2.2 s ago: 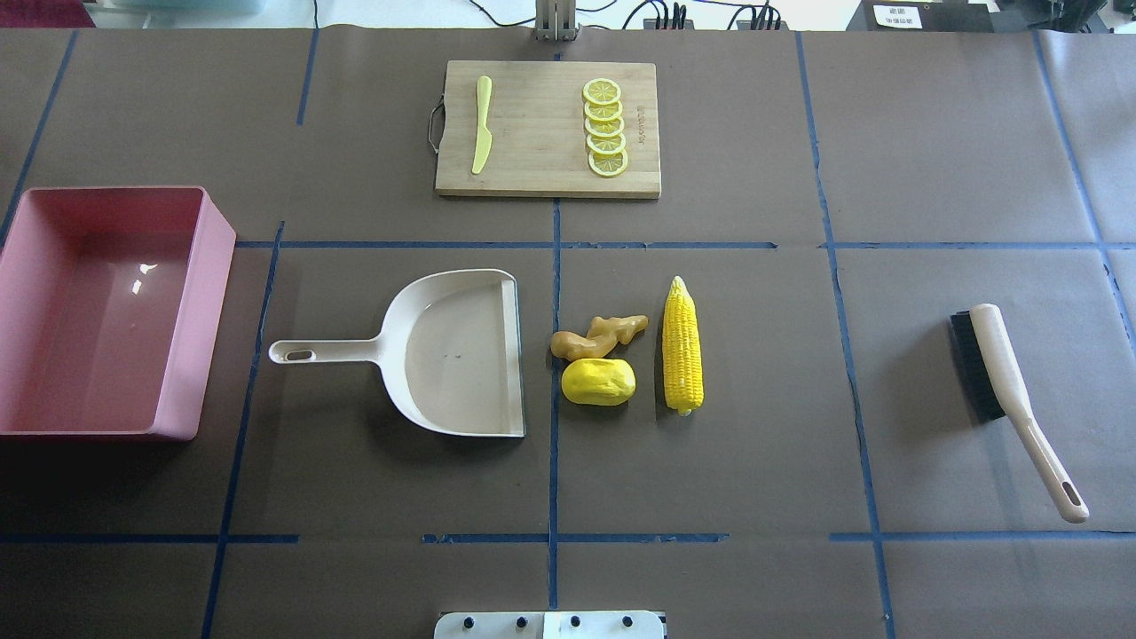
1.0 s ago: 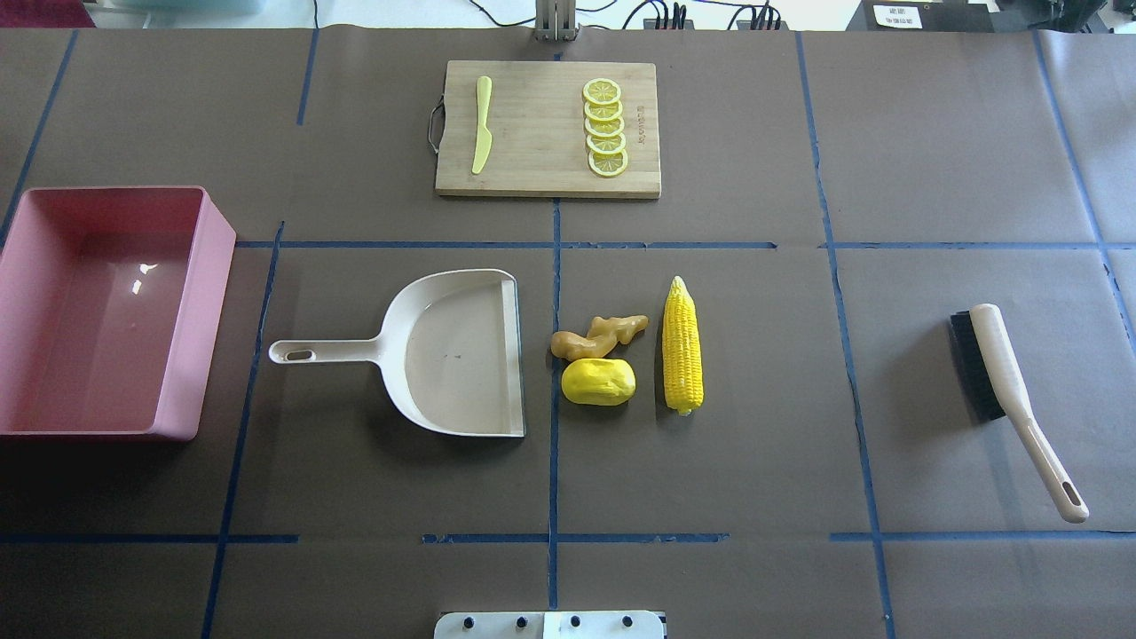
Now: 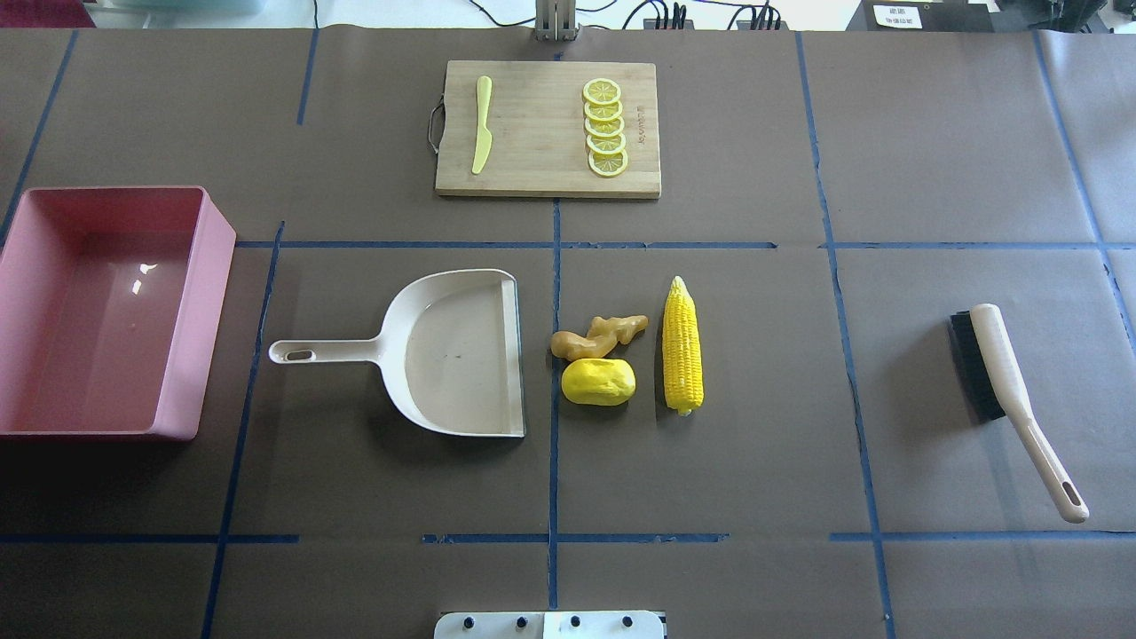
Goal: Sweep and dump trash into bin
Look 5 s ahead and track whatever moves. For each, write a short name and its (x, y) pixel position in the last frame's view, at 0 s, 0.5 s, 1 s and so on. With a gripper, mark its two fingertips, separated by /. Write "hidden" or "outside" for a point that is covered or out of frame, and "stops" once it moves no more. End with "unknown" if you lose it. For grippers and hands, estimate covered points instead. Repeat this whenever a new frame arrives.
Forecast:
beige hand brush with black bristles: (1008, 394) (1008, 394) (1008, 394) (1008, 394) (1008, 394) (1008, 394) (1008, 394) (1008, 394) (1010, 391) (1013, 387) (995, 370)
robot's left gripper: outside outside outside outside outside/(2, 250) outside/(3, 249) outside/(3, 249) outside/(3, 249) outside/(3, 248) outside/(22, 252) (107, 215)/(130, 271)
robot's right gripper: outside outside outside (1126, 300)/outside (1084, 367)/outside (1019, 407)/(1087, 410) (992, 436)/(1061, 437) (994, 445)/(1057, 447) (1011, 451)/(1031, 451) (1006, 445)/(1025, 446) (992, 430)/(1012, 431)

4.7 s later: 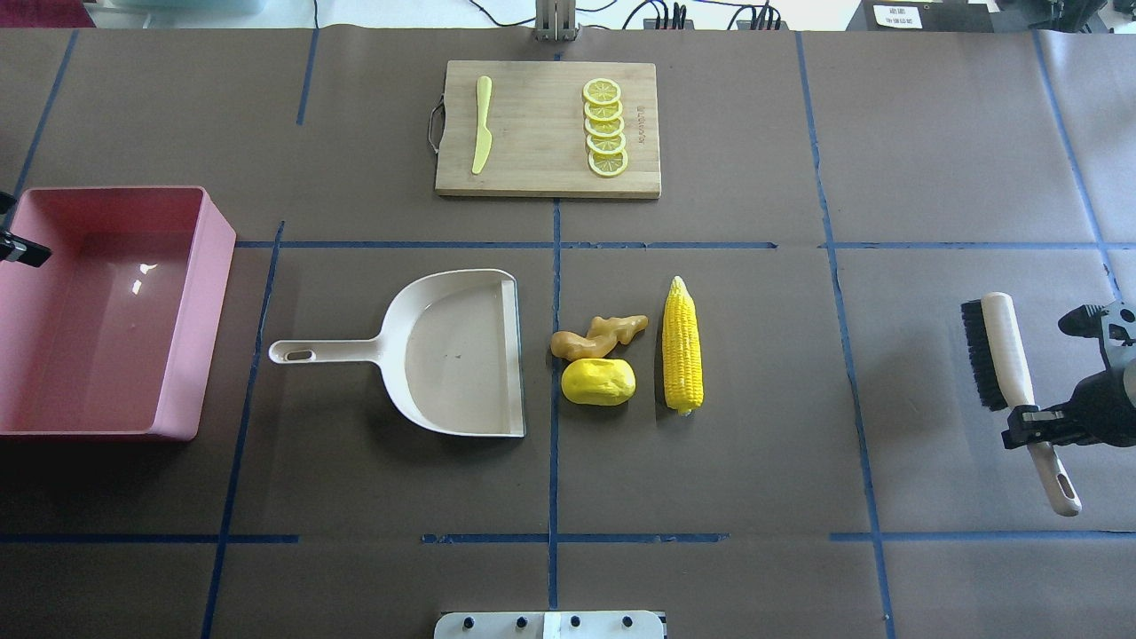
beige dustpan: (437, 353) (437, 353) (437, 353) (437, 353) (437, 353) (437, 353) (436, 353) (433, 342) (433, 330) (435, 334) (444, 362)
beige hand brush with black bristles: (1014, 385) (981, 360) (942, 338) (926, 335) (916, 335) (908, 335) (902, 335) (892, 340) (880, 347) (867, 353) (818, 376)
robot's left gripper: (29, 217)/(59, 265) (169, 229)/(185, 291) (275, 282)/(276, 351) (315, 313)/(314, 379) (335, 334)/(333, 399) (344, 349)/(342, 412) (343, 369)/(342, 399) (340, 360)/(340, 381) (337, 338)/(337, 360) (339, 345)/(337, 368) (348, 361)/(346, 383)
robot's right gripper: (1007, 440)/(1026, 441) (971, 416)/(990, 418) (932, 394)/(953, 396) (916, 393)/(937, 395) (907, 392)/(928, 394) (896, 395)/(917, 396) (892, 394)/(913, 395) (885, 399)/(906, 400) (873, 405)/(894, 406) (844, 422)/(865, 422) (806, 433)/(827, 433)

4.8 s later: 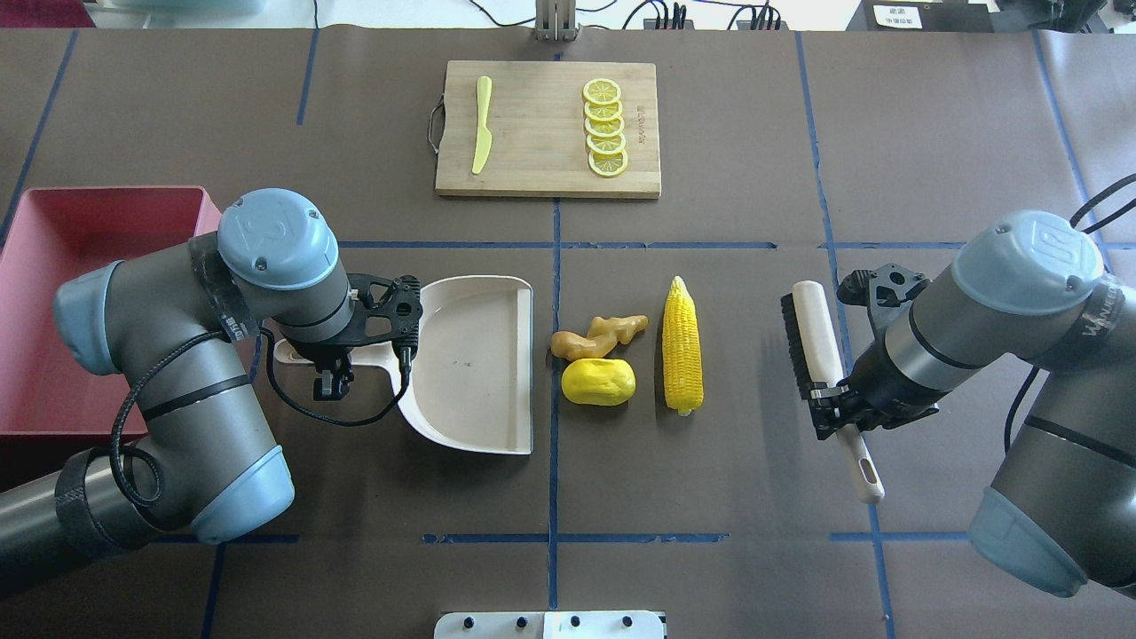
beige dustpan: (444, 362) (445, 363) (447, 363) (451, 364) (454, 367) (457, 369) (460, 371) (464, 374) (468, 375) (476, 374) (488, 365)
beige hand brush with black bristles: (825, 373) (803, 382) (766, 394) (716, 404) (669, 406) (605, 405) (552, 404) (544, 403) (554, 398) (576, 386) (621, 345)
yellow corn cob: (682, 348) (682, 348) (682, 348) (669, 349) (626, 351) (557, 353) (500, 356) (494, 360) (496, 362) (505, 361) (514, 352)
tan ginger root: (598, 337) (598, 337) (598, 337) (593, 338) (568, 335) (518, 326) (476, 317) (470, 313) (472, 310) (481, 308) (484, 299)
yellow oval potato: (598, 382) (598, 382) (598, 382) (598, 382) (571, 382) (503, 384) (447, 386) (449, 388) (452, 387) (460, 385) (468, 378)
robot's left gripper: (347, 360)/(345, 382) (347, 362)/(346, 384) (350, 362)/(349, 384) (353, 362)/(352, 384) (355, 368)/(354, 389) (356, 369)/(355, 391) (362, 376)/(361, 398) (366, 381)/(365, 402) (369, 380)/(368, 402) (380, 375)/(379, 397) (392, 376)/(391, 397)
robot's right gripper: (817, 434)/(838, 434) (788, 442)/(809, 441) (760, 456)/(781, 455) (712, 467)/(731, 464) (661, 467)/(680, 464) (611, 472)/(631, 468) (552, 468)/(572, 464) (535, 469)/(556, 465) (553, 459)/(573, 456) (573, 445)/(593, 442) (627, 402)/(648, 399)

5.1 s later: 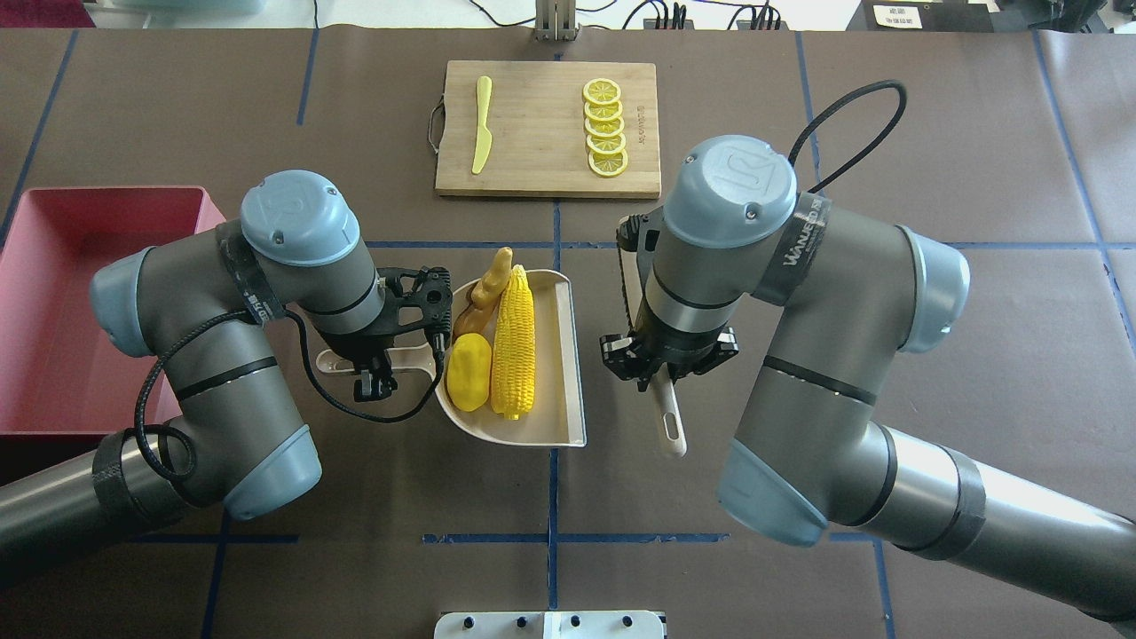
beige dustpan: (490, 359) (477, 330) (415, 266) (282, 210) (150, 154) (65, 135) (18, 144) (0, 150) hidden hidden hidden
beige hand brush with black bristles: (648, 319) (678, 294) (720, 262) (732, 247) (745, 232) (816, 223) (932, 218) (992, 214) (1009, 217) (1017, 220) (1021, 223)
yellow corn cob: (515, 346) (500, 317) (441, 252) (310, 197) (179, 141) (87, 134) (25, 163) hidden hidden hidden hidden
tan ginger root: (483, 293) (466, 267) (403, 195) (263, 140) (123, 84) hidden hidden hidden hidden hidden hidden
yellow oval potato: (469, 373) (454, 347) (392, 288) (260, 241) (129, 193) hidden hidden hidden hidden hidden hidden
robot's left gripper: (391, 371)/(390, 392) (370, 331)/(370, 353) (301, 296)/(302, 319) (172, 251)/(173, 274) (20, 218)/(24, 240) outside outside outside outside outside outside
robot's right gripper: (644, 386)/(665, 384) (700, 354)/(722, 352) (717, 334)/(739, 332) (734, 315)/(757, 313) (741, 305)/(764, 303) (817, 291)/(840, 288) (956, 290)/(978, 285) (1001, 290)/(1023, 285) (1012, 290)/(1034, 286) (1028, 299)/(1051, 295) (1029, 300)/(1051, 295)

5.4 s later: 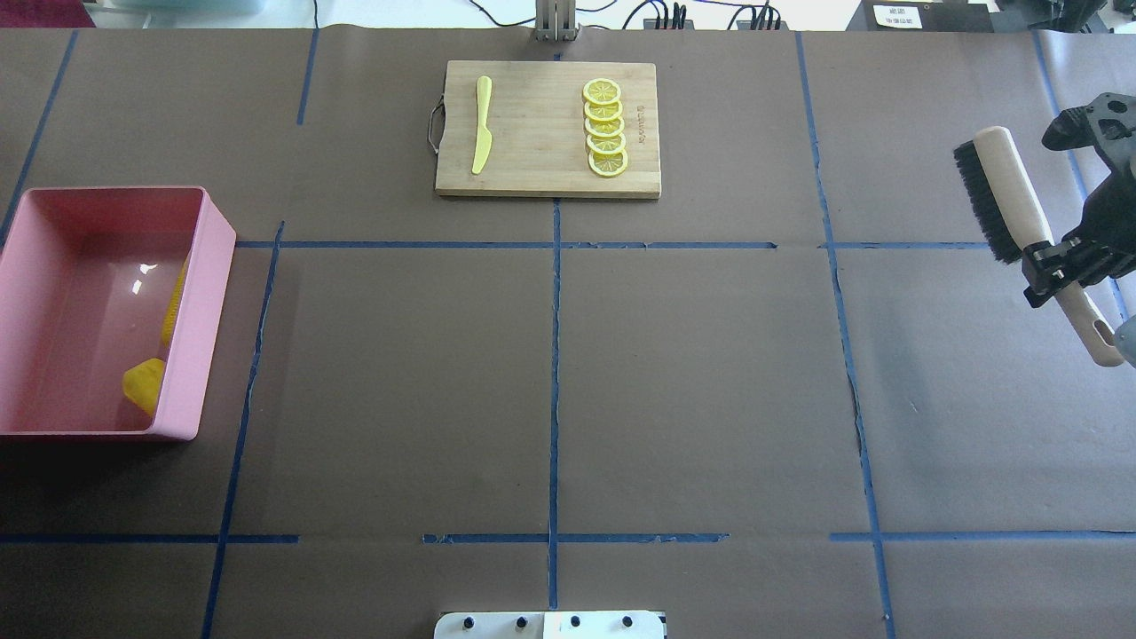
beige dustpan: hidden hidden hidden hidden hidden (1, 157) (98, 181) (195, 205) (261, 223) (285, 238) (302, 245)
beige hand brush with black bristles: (1024, 225) (1027, 228) (1031, 232) (1033, 236) (1036, 241) (1059, 268) (1047, 293) (1035, 318) (1027, 342) (1025, 357) (1021, 361)
robot's left gripper: outside outside outside outside outside outside outside (82, 231)/(83, 256) (134, 250)/(135, 274) (159, 262)/(160, 286) (173, 270)/(174, 294)
robot's right gripper: (1030, 300)/(1052, 296) (1033, 303)/(1055, 299) (1037, 307)/(1060, 303) (1040, 311)/(1063, 306) (1051, 319)/(1073, 314) (1075, 344)/(1096, 340) (1067, 369)/(1087, 368) (1036, 382)/(1055, 382) (1024, 402)/(1042, 402) (1024, 419)/(1043, 419) (1008, 417)/(1053, 417)

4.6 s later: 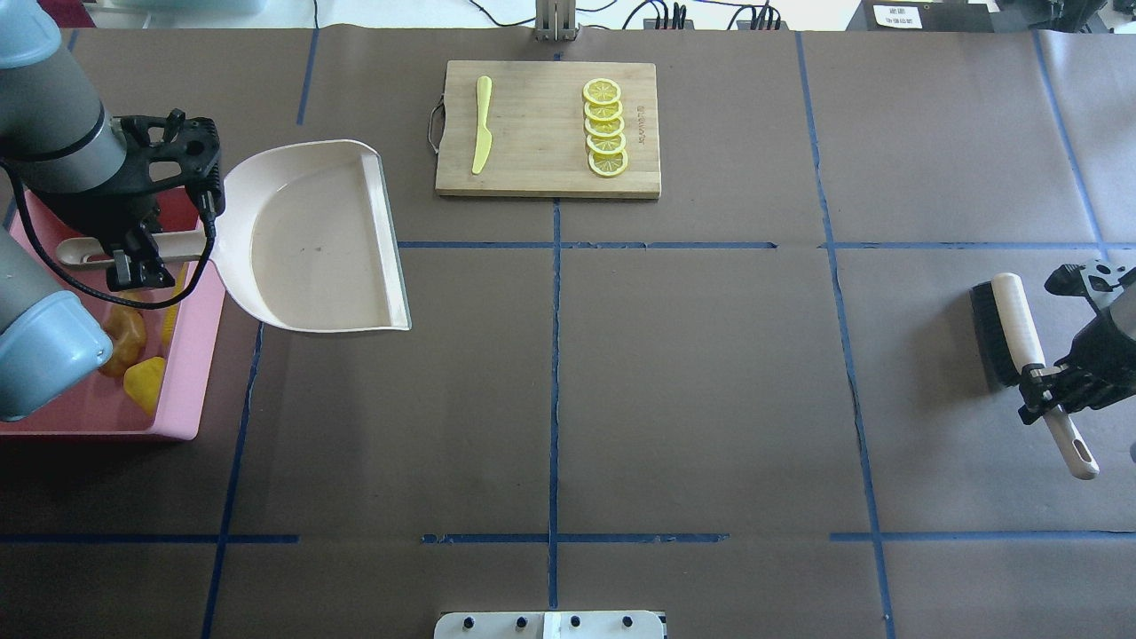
beige dustpan: (288, 240) (304, 246) (357, 252) (395, 289) (421, 322) (442, 341) (450, 348) stops
robot's left gripper: (162, 263)/(163, 287) (176, 271)/(176, 295) (248, 276)/(250, 299) (292, 321)/(292, 344) (316, 328)/(315, 351) (347, 337)/(344, 359) (359, 335)/(355, 369) (347, 321)/(340, 385) (342, 307)/(339, 373) (296, 271)/(317, 336) (160, 202)/(216, 246)
robot's right gripper: (1024, 420)/(1043, 420) (1005, 415)/(1056, 415) (1005, 381)/(1070, 381) (1043, 327)/(1112, 329) (1067, 302)/outside (1068, 298)/outside (1067, 297)/outside (1065, 295)/outside (1065, 294)/outside (1071, 281)/outside (1066, 262)/outside

